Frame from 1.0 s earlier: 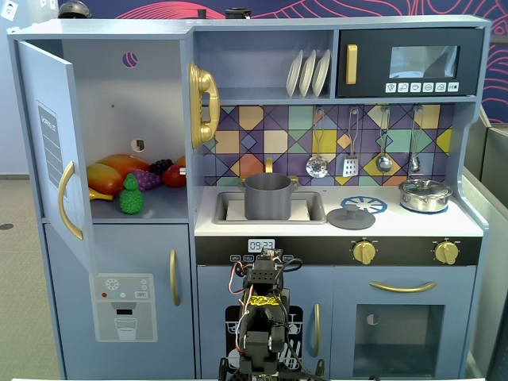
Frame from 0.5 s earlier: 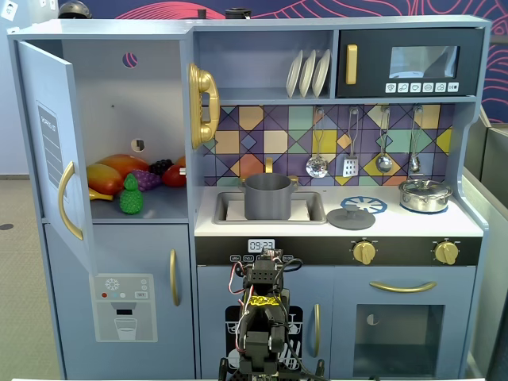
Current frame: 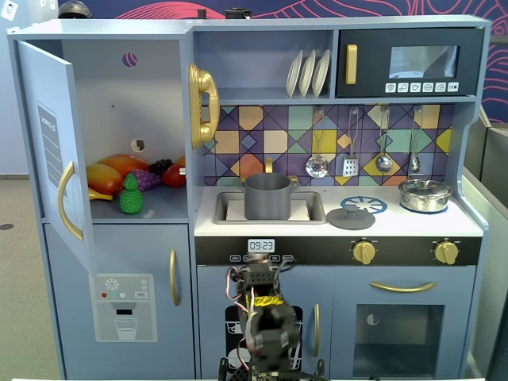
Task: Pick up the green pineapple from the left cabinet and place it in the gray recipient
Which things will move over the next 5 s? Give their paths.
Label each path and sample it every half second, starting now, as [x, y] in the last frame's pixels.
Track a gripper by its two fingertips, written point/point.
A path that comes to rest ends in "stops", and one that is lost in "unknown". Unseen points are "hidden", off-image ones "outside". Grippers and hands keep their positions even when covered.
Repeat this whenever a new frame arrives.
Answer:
green toy pineapple: [131, 195] [131, 195] [131, 195] [131, 195] [131, 195] [130, 196] [130, 194] hidden hidden hidden [274, 194]
black robot gripper: [252, 281]/[257, 280] [142, 252]/[146, 251] [122, 221]/[126, 220] [120, 210]/[141, 203] [110, 208]/[146, 197] [113, 203]/[138, 196] [113, 200]/[135, 194] [147, 193]/[169, 189] [202, 184]/[225, 181] [257, 174]/[281, 173] [255, 200]/[276, 200]

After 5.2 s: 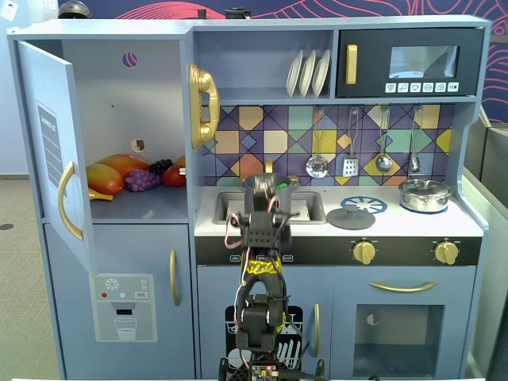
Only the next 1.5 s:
black robot gripper: [255, 211]/[275, 211] [261, 260]/[269, 260] [262, 279]/[267, 279] [261, 280]/[266, 280]

